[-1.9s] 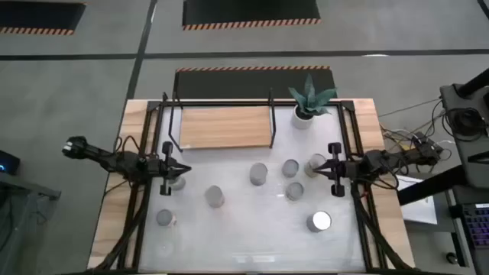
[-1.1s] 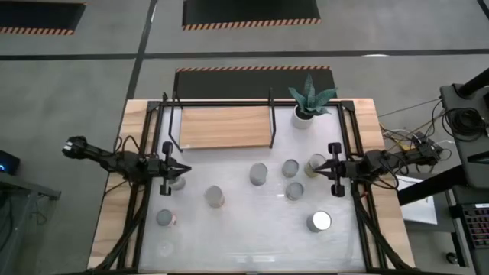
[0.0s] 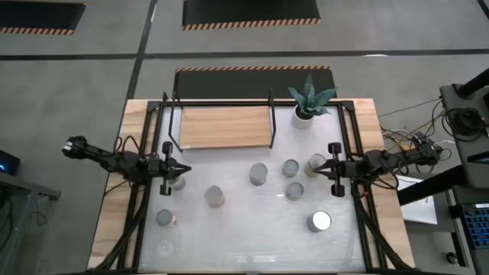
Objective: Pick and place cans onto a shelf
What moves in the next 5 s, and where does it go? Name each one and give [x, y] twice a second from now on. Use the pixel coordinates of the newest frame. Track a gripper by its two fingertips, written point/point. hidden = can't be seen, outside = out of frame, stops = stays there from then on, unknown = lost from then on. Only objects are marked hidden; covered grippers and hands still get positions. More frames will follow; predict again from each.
robot's left gripper: [191, 169]/[191, 169] [191, 169]/[191, 169] [177, 157]/[177, 157] [165, 149]/[165, 149] [163, 147]/[163, 147] [172, 146]/[172, 146] [196, 157]/[196, 157] stops
robot's right gripper: [310, 173]/[310, 173] [310, 173]/[310, 173] [308, 169]/[308, 169] [299, 160]/[299, 160] [281, 164]/[281, 163] [269, 167]/[269, 167] [264, 175]/[264, 175] [258, 174]/[258, 174] [258, 167]/[258, 165] [267, 175]/[270, 158] [263, 180]/[266, 162]

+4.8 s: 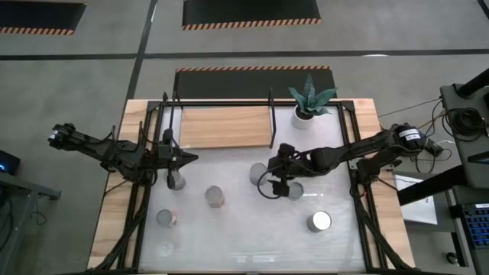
silver can with pale label: [258, 174] [258, 175] [251, 171] [239, 163] hidden [215, 126] stops
robot's left gripper: [199, 157]/[199, 157] [199, 157]/[199, 157] [199, 158]/[199, 158] [196, 143]/[196, 143] [188, 134]/[188, 134] [187, 135]/[187, 135] [187, 135]/[187, 135] [189, 137]/[189, 137] [203, 138]/[203, 138] [216, 122]/[216, 122] [214, 117]/[214, 117]
robot's right gripper: [266, 180]/[269, 162] [261, 183]/[264, 166] [250, 182]/[253, 165] [235, 166]/[241, 153] [208, 136]/[217, 124] [206, 122]/[215, 112] [205, 125]/[215, 113] [210, 119]/[220, 106] [225, 108]/[226, 102] [245, 117]/[245, 116] [255, 133]/[255, 133]

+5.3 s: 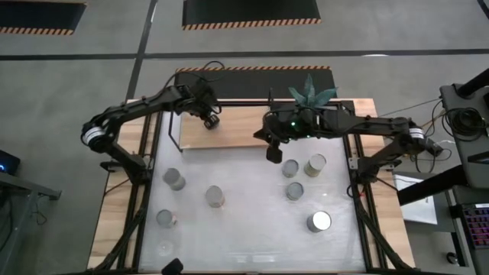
silver can with pale label: [212, 121] [211, 119] [211, 119] [211, 119] [211, 119] [211, 119] [211, 119] [210, 119] [207, 117] [204, 115] [199, 113]
robot's left gripper: [209, 112]/[209, 112] [205, 107]/[205, 107] [210, 101]/[210, 101] [210, 101]/[210, 101] [206, 107]/[206, 107] [203, 109]/[203, 109] [199, 110]/[199, 110] [204, 109]/[204, 109] [209, 115]/[209, 115] [196, 110]/[196, 110] [193, 108]/[193, 108]
robot's right gripper: [253, 135]/[253, 135] [243, 138]/[243, 137] [216, 123]/[217, 123] [209, 123]/[209, 122] [214, 120]/[214, 120] [215, 118]/[215, 118] [218, 118]/[218, 118] [227, 120]/[227, 120] [242, 128]/[242, 128] [247, 134]/[247, 133] [246, 136]/[246, 136]

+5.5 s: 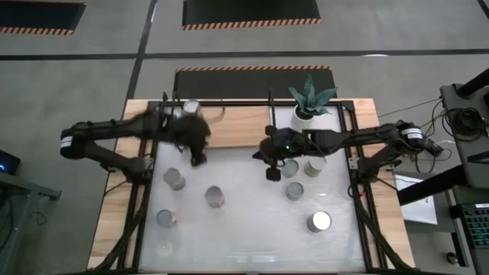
silver can with red label: [215, 196] hidden hidden hidden [217, 192] [215, 182] hidden hidden hidden hidden hidden
robot's left gripper: [208, 147]/[208, 147] [210, 202]/[210, 204] [213, 198]/[212, 207] [214, 201]/[214, 202] [214, 199]/[214, 199] [205, 163]/[205, 163] [197, 133]/[197, 133] [193, 128]/[193, 128] stops

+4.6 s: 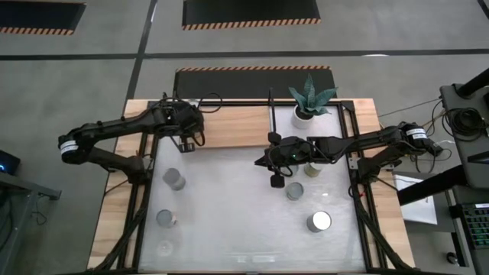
robot's left gripper: [193, 128]/[193, 128] [193, 128]/[193, 128] [192, 128]/[193, 128] [192, 124]/[192, 127] [204, 144]/[205, 147] [178, 177]/[180, 179] [175, 179]/[179, 184] [176, 181]/[179, 184] [178, 182]/[178, 182] [194, 171]/[194, 171] [198, 148]/[198, 148]

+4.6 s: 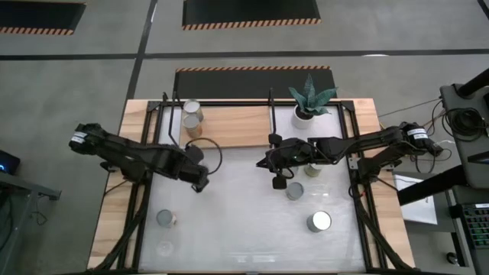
robot's left gripper: [195, 168]/[196, 168] [198, 147]/[198, 147] [199, 141]/[199, 141] [199, 138]/[199, 138] [197, 137]/[199, 140] [198, 132]/[200, 136] [197, 135]/[197, 135] [194, 136]/[194, 136] [189, 137]/[189, 137] [185, 136]/[185, 136] [184, 135]/[184, 135]

